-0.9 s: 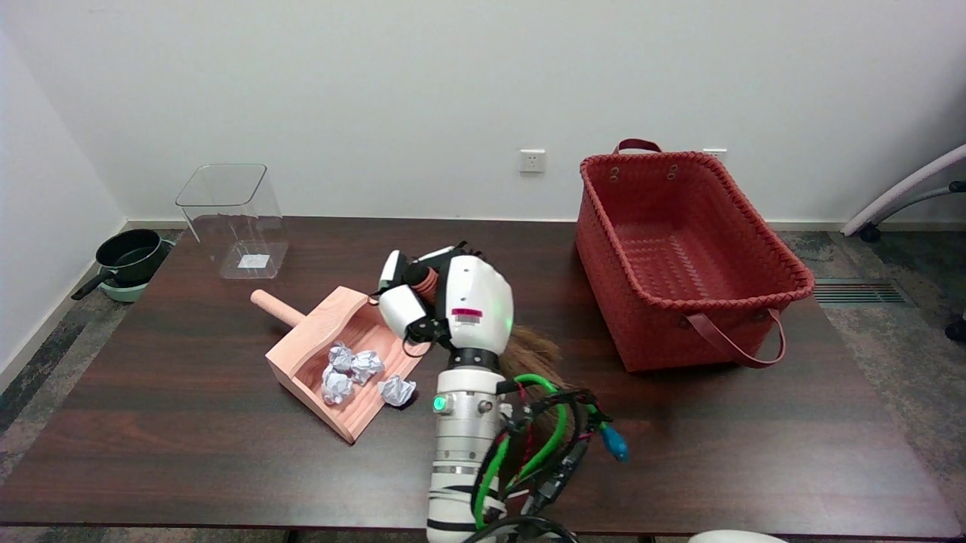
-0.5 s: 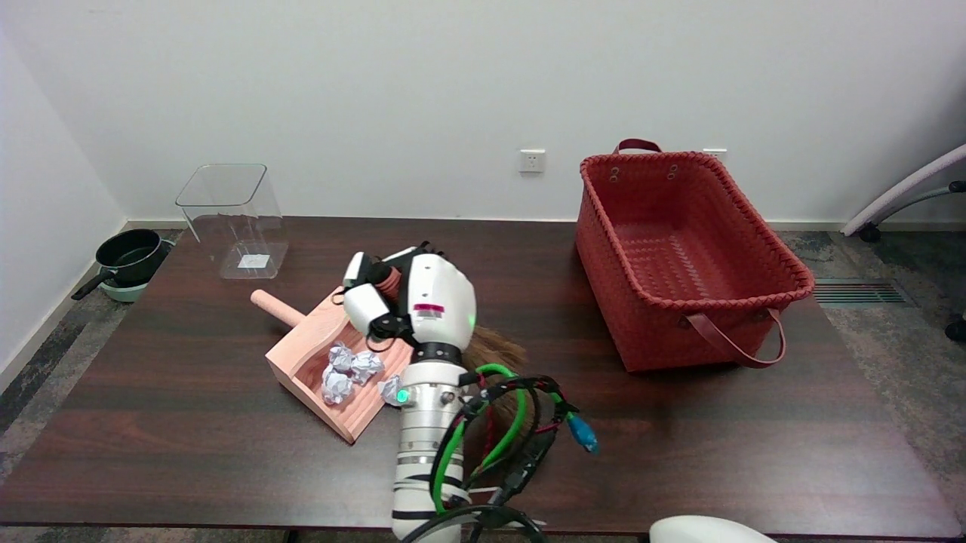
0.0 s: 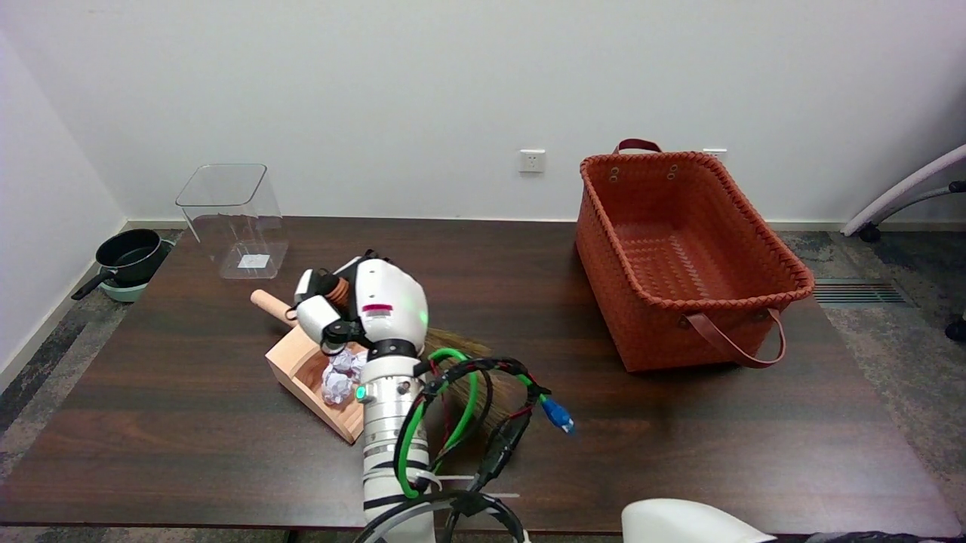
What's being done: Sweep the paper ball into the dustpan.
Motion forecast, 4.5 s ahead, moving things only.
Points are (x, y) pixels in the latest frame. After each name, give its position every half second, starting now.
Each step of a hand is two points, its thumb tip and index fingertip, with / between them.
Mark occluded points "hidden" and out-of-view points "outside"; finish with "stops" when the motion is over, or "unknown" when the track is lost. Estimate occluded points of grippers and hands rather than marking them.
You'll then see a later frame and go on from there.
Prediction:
brown straw hand broom: (433, 362) (420, 368) (417, 369) (394, 358) (372, 335) (372, 305) (373, 275) (424, 255) (460, 247) (477, 249)
pink wooden dustpan: (346, 359) (346, 359) (346, 359) (346, 360) (341, 360) (331, 359) (320, 357) stops
crumpled paper ball: (370, 388) (364, 388) (364, 388) (364, 389) (355, 391) (333, 393) (311, 395) stops
crumpled paper ball: (364, 363) hidden (361, 363) (357, 365) (350, 365) (342, 362) stops
crumpled paper ball: (337, 386) (337, 386) (337, 386) (337, 385) (328, 384) (308, 382) (287, 380) stops
crumpled paper ball: (341, 357) (341, 357) (341, 357) (338, 357) (329, 357) (313, 356) (297, 354) stops
white five-fingered robot hand: (317, 288)/(352, 275) (293, 303)/(324, 287) (297, 298)/(330, 287) (296, 278)/(322, 278) (303, 241)/(319, 253) (328, 196)/(335, 213) (353, 151)/(352, 173) (410, 133)/(406, 158) (445, 128)/(443, 154) (460, 133)/(459, 158)

